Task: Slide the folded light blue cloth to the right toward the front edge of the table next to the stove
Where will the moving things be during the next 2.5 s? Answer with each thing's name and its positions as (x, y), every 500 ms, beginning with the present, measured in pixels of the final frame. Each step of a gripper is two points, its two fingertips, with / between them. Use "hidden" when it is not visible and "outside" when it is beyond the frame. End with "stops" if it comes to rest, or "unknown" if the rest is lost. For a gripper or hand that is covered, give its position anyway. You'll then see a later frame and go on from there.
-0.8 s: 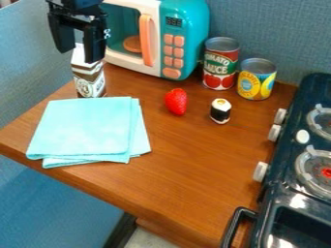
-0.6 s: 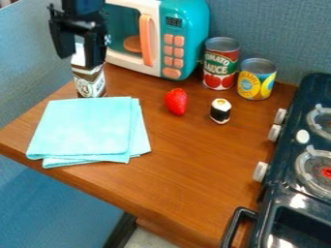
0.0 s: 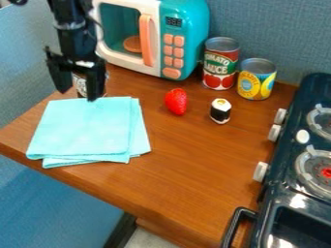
folded light blue cloth: (89, 131) (92, 134) (107, 147) (138, 169) (165, 176) (165, 176)
black robot gripper: (64, 92)/(93, 101) (62, 120)/(90, 130) (76, 137)/(103, 149) (109, 154)/(133, 170) (135, 158)/(159, 175) (134, 143)/(162, 159)

